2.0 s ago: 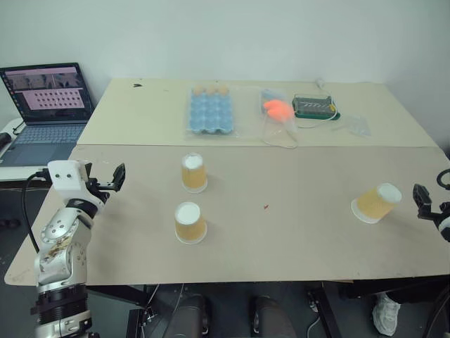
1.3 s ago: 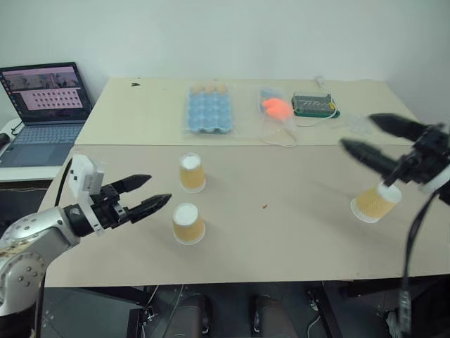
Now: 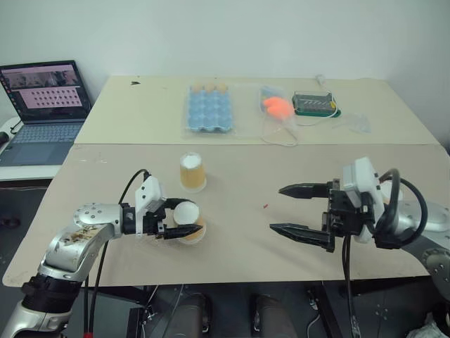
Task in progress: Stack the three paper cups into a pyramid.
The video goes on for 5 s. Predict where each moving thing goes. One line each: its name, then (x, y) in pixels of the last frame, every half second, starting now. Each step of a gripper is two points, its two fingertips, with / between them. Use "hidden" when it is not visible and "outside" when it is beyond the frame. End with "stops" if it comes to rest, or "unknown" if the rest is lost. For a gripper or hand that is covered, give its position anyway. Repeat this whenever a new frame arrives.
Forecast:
yellow paper cup: (189, 223) (219, 215) (257, 205) (283, 198) (283, 200) (278, 198) stops
yellow paper cup: (193, 173) (196, 172) (199, 171) (200, 170) (200, 170) (200, 170) (200, 170) (200, 170) (204, 173) (221, 177) (242, 204)
left gripper: (203, 227)/(195, 202) (234, 217)/(224, 196) (273, 208)/(262, 188) (300, 202)/(289, 182) (299, 205)/(290, 181) (273, 130)/(249, 104) (228, 156)/(205, 139) (217, 166)/(196, 151) (223, 168)/(205, 156) (238, 175)/(222, 160) (259, 208)/(249, 187)
right gripper: (269, 225)/(278, 192) (277, 221)/(289, 188) (288, 216)/(302, 184) (294, 212)/(311, 182) (295, 211)/(311, 181) (293, 210)/(310, 181) (298, 208)/(317, 182) (301, 205)/(321, 179) (304, 203)/(326, 177) (304, 202)/(326, 177) (311, 204)/(335, 178)

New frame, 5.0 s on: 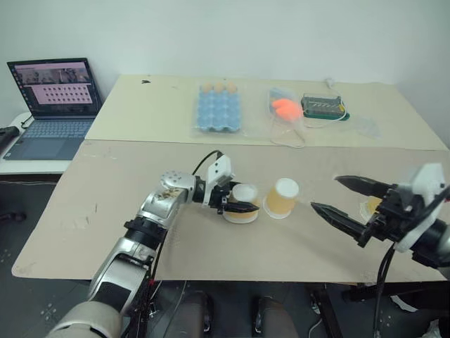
yellow paper cup: (242, 204) (250, 202) (250, 196) (250, 196) (250, 196) (246, 195) stops
yellow paper cup: (382, 206) (382, 206) (382, 206) (382, 206) (382, 206) (378, 202) (378, 201) (377, 199) (375, 198) (376, 194) (376, 194)
left gripper: (259, 208)/(249, 187) (268, 207)/(258, 184) (266, 203)/(256, 180) (262, 205)/(252, 177) (234, 206)/(238, 173) (235, 201)/(237, 167) (236, 198)/(237, 164) (237, 195)/(237, 161) (238, 194)/(236, 159) stops
right gripper: (311, 204)/(335, 178) (315, 204)/(342, 180) (317, 202)/(343, 178) (317, 201)/(344, 177) (318, 206)/(344, 182) (356, 213)/(386, 199) (364, 211)/(396, 201) (374, 208)/(408, 204) (375, 197)/(408, 192) (367, 187)/(400, 182) (363, 177)/(395, 173)

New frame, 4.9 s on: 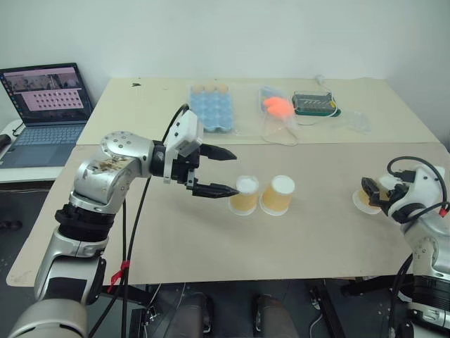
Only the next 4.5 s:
yellow paper cup: (375, 194) (376, 192) (366, 150) (296, 154) (271, 167) (267, 169) stops
left gripper: (240, 192)/(238, 158) (240, 192)/(237, 158) (235, 194)/(232, 160) (223, 195)/(218, 163) (221, 196)/(215, 163) (222, 196)/(216, 163) (223, 196)/(217, 163) (224, 195)/(217, 163) (195, 162)/(171, 149) (142, 169)/(110, 168)
right gripper: (363, 177)/(396, 173) (366, 175)/(394, 173) (352, 135)/(381, 128) (283, 150)/(301, 128) (256, 167)/(271, 142) (252, 170)/(265, 143) (252, 174)/(264, 144) (255, 152)/(261, 120) (371, 132)/(406, 127) (361, 173)/(394, 171)

